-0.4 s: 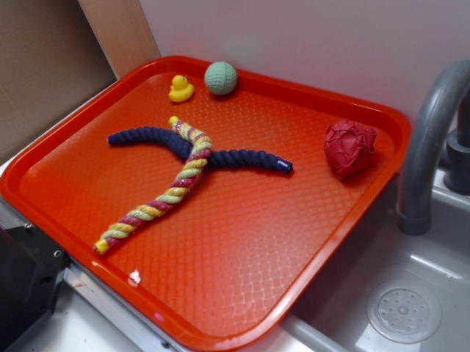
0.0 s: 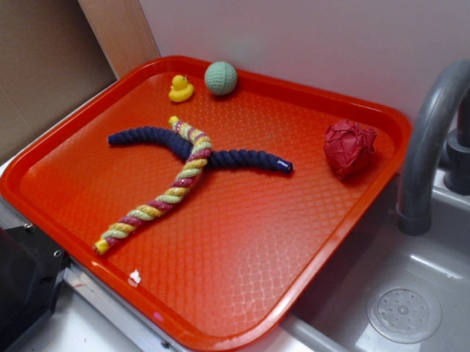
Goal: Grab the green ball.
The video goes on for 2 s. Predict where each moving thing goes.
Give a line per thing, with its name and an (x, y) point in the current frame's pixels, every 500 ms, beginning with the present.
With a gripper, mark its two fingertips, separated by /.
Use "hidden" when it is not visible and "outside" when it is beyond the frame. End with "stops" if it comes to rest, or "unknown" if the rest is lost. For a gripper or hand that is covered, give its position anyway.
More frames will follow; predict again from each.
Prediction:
robot's right gripper: outside/(8, 40) (109, 51)/(148, 55) (198, 86)/(233, 95) (225, 87)/(253, 97) (221, 90)/(241, 97)

